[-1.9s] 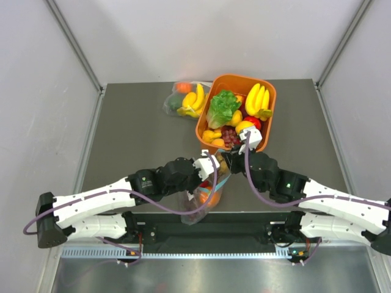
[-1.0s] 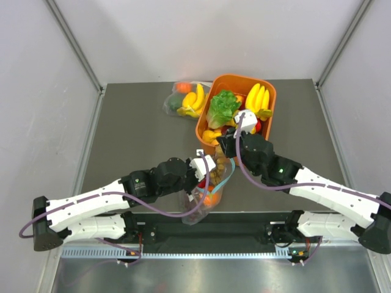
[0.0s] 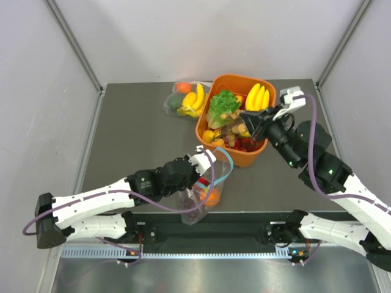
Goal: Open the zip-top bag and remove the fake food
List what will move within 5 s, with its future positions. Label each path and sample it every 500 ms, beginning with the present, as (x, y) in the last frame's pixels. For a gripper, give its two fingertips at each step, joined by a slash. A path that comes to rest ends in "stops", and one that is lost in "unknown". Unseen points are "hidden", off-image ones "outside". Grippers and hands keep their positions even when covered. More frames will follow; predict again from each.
clear zip-top bag with blue seal: (205, 186) (205, 186) (205, 186) (205, 186) (205, 186) (205, 186) (205, 186) (204, 186) (204, 186) (204, 187) (200, 193)
tan longan bunch: (234, 126) (236, 96) (234, 89) (235, 89) (235, 90) (239, 89) (242, 88) stops
fake orange: (210, 197) (210, 197) (210, 197) (210, 197) (210, 197) (210, 197) (210, 197) (210, 197) (210, 197) (210, 197) (208, 204)
robot's right gripper: (243, 112)/(245, 111) (248, 73)/(250, 73) (241, 74)/(243, 74) (253, 91)/(255, 91) (247, 94)/(251, 94) (243, 89)/(256, 88) (250, 87)/(265, 85) (226, 139)/(238, 132) (213, 166)/(222, 159) (201, 175)/(209, 168) (199, 196)/(206, 188)

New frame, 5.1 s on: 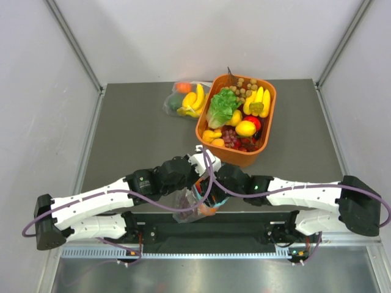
clear zip-top bag with blue seal: (200, 194) (199, 199) (198, 202) (201, 203) (212, 201) (225, 197) (232, 194) (233, 191) (240, 186) (243, 189) (223, 174)
fake orange: (208, 206) (206, 211) (203, 216) (207, 218) (216, 213) (223, 200) (227, 188) (220, 181) (224, 174) (224, 175) (207, 159)
red pomegranate: (200, 186) (200, 190) (200, 193) (205, 195) (216, 195) (229, 189) (242, 185) (248, 183) (257, 179) (258, 179) hidden
dark purple grape bunch: (186, 207) (184, 207) (182, 207) (185, 208) (197, 209) (213, 209) (227, 208) (231, 208) (244, 203) (246, 207) (226, 196)
robot's left gripper: (200, 170)/(200, 170) (199, 175)/(199, 175) (198, 181)/(198, 182) (203, 180)/(203, 180) (210, 178)/(210, 178) (212, 176)/(212, 176) (214, 174)/(214, 174) (210, 171)/(210, 171) (212, 168)/(212, 168) (213, 169)/(213, 169) (197, 155)/(197, 155)
robot's right gripper: (199, 200)/(208, 191) (194, 206)/(208, 196) (191, 213)/(206, 204) (200, 215)/(212, 209) (211, 209)/(222, 204) (217, 195)/(229, 191) (224, 182)/(235, 180) (216, 177)/(227, 173) (221, 171)/(232, 165) (222, 173)/(229, 165) (204, 158)/(209, 150)

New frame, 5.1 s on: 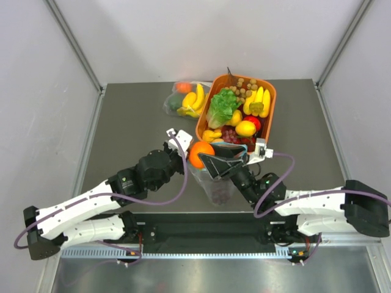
clear zip-top bag with blue seal: (218, 170) (209, 173) (196, 180) (202, 182) (201, 181) (201, 180) (201, 180) (200, 180) (197, 180) stops
fake orange: (202, 154) (205, 153) (217, 147) (241, 133) (232, 126) (224, 133) (211, 136) stops
red pomegranate: hidden hidden (205, 175) (214, 181) (215, 180) (214, 179) (214, 179) (214, 179) (212, 179) (210, 179) hidden
dark purple grape bunch: (220, 193) (209, 185) (192, 175) (195, 181) (194, 180) (194, 179) (194, 179) (194, 179) (193, 179) stops
robot's left gripper: (192, 151)/(192, 152) (201, 152)/(201, 152) (207, 159)/(207, 159) (203, 167)/(203, 167) (199, 163)/(199, 164) stops
robot's right gripper: (198, 153)/(203, 146) (204, 153)/(209, 144) (213, 157)/(218, 145) (237, 132)/(249, 122) (223, 118)/(237, 114) (217, 131)/(230, 126) (220, 122)/(241, 115) (223, 148)/(237, 135) (190, 188)/(199, 175) (195, 178)/(206, 172) (198, 181)/(209, 175)

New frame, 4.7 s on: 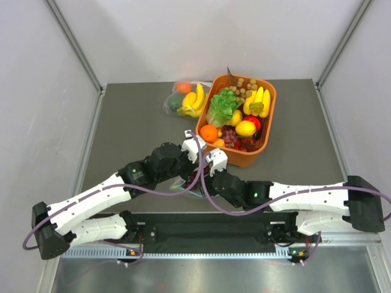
clear zip-top bag with blue seal: (195, 179) (199, 178) (204, 179) (208, 179) (209, 177) (212, 179) (214, 179) (219, 181) (222, 183) stops
red pomegranate: hidden hidden hidden hidden hidden hidden (216, 172) (222, 173) (225, 175) (220, 177) (224, 163)
dark purple grape bunch: (191, 179) (189, 180) (190, 182) (192, 185) (193, 185) (196, 186) (198, 187) (204, 189) (209, 190) (214, 185) (219, 181)
robot's left gripper: (199, 164)/(199, 164) (201, 166)/(201, 166) (200, 165)/(200, 165) (201, 166)/(201, 166) (199, 165)/(199, 165) (203, 169)/(203, 169) (203, 170)/(203, 170) stops
robot's right gripper: (197, 181)/(209, 174) (197, 180)/(208, 174) (198, 180)/(212, 172) (206, 175)/(222, 169) (205, 167)/(222, 162) (213, 171)/(230, 168) (215, 169)/(228, 167) (225, 170)/(235, 168) (225, 178)/(234, 174) (218, 179)/(225, 175) (217, 176)/(223, 169)

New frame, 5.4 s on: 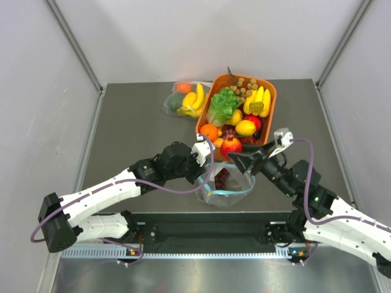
red pomegranate: (231, 148) (247, 115) (241, 116) stops
dark purple grape bunch: (221, 179) (221, 179) (221, 179) (221, 179) (221, 179) (221, 180) (220, 181) (214, 190) (213, 193) (214, 195) (213, 197)
robot's right gripper: (229, 151)/(238, 146) (246, 110)/(256, 108) (238, 117)/(248, 116) (234, 117)/(252, 114) (244, 122)/(262, 117) (219, 169)/(230, 160) (210, 180)/(222, 173) (216, 183)/(229, 178) (217, 180)/(231, 174) (222, 177)/(236, 173) (216, 184)/(230, 179)

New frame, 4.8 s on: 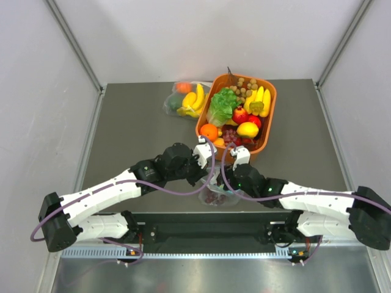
clear zip-top bag with blue seal: (222, 186) (217, 188) (214, 195) (213, 197) (213, 198) (215, 198) (215, 201) (213, 202) (211, 206) (215, 202) (229, 195)
dark purple grape bunch: (214, 196) (212, 198) (208, 206) (209, 204) (211, 205) (213, 205) (212, 207) (211, 208) (209, 210) (216, 204) (227, 195)
robot's left gripper: (207, 172)/(207, 172) (204, 173)/(204, 173) (204, 173)/(204, 173) (204, 173)/(204, 173) (204, 173)/(204, 173) (204, 173)/(204, 173) (204, 173)/(204, 173) (205, 175)/(205, 175) (204, 178)/(204, 178) (202, 171)/(206, 177) (203, 166)/(213, 186)
robot's right gripper: (219, 180)/(233, 175) (211, 187)/(226, 181) (207, 198)/(218, 192) (213, 198)/(223, 193) (212, 204)/(219, 199) (208, 200)/(215, 194) (206, 208)/(213, 202) (203, 215)/(214, 206) (200, 220)/(207, 215) (215, 206)/(215, 206) (229, 188)/(229, 188)

